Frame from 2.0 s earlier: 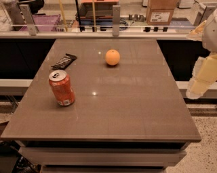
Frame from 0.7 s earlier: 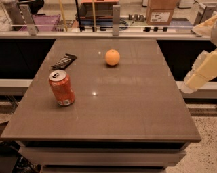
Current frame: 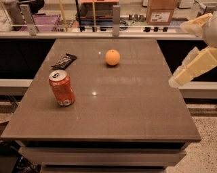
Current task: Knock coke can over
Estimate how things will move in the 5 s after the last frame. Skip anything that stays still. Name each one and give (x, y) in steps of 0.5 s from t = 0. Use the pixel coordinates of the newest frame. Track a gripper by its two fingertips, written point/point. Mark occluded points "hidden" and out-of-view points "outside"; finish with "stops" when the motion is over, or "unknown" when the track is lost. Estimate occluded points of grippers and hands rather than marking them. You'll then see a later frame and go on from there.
robot gripper: (172, 83)/(181, 26) (163, 82)/(174, 23) (155, 80)/(167, 20) (143, 78)/(157, 20) (133, 79)/(147, 25) (119, 82)/(135, 31) (106, 86)/(125, 36) (98, 89)/(118, 41) (90, 91)/(109, 46) (85, 92)/(103, 48) (82, 94)/(100, 50)

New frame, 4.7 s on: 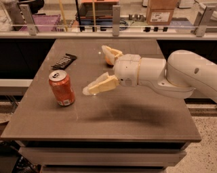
red coke can: (62, 88) (62, 88) (62, 88) (62, 88) (62, 88) (62, 88) (61, 88) (61, 89) (64, 89) (67, 88) (74, 85)
robot gripper: (85, 92)/(103, 48) (80, 95)/(99, 51) (73, 97)/(93, 54) (64, 99)/(86, 57) (56, 101)/(80, 59) (49, 103)/(72, 65) (48, 95)/(64, 69) (49, 90)/(61, 71) (51, 90)/(63, 71) (54, 90)/(66, 70) (61, 87)/(73, 67)

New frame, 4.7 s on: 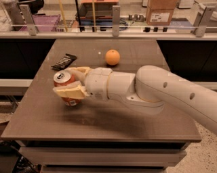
red coke can: (68, 88) (77, 84) (87, 80) (96, 76) (104, 74) (113, 73) (115, 71) (115, 67) (116, 69) (119, 76) (122, 80)
robot gripper: (55, 90)/(66, 70) (64, 86)/(76, 65) (73, 81)/(85, 61) (82, 77)/(94, 57) (90, 75)/(102, 54) (97, 73)/(110, 52) (97, 71)/(110, 51) (95, 68)/(107, 49) (97, 69)/(108, 51) (102, 76)/(113, 58) (105, 80)/(115, 64)

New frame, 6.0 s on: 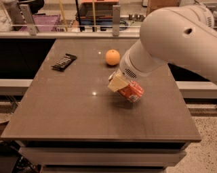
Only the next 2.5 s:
red coke can: (126, 87) (124, 88) (118, 88) (117, 87) (117, 86) (117, 85)
robot gripper: (110, 87)/(119, 72) (107, 90)/(117, 75) (102, 92)/(111, 77) (102, 91)/(111, 76) (101, 90)/(110, 75) (101, 89)/(110, 74)

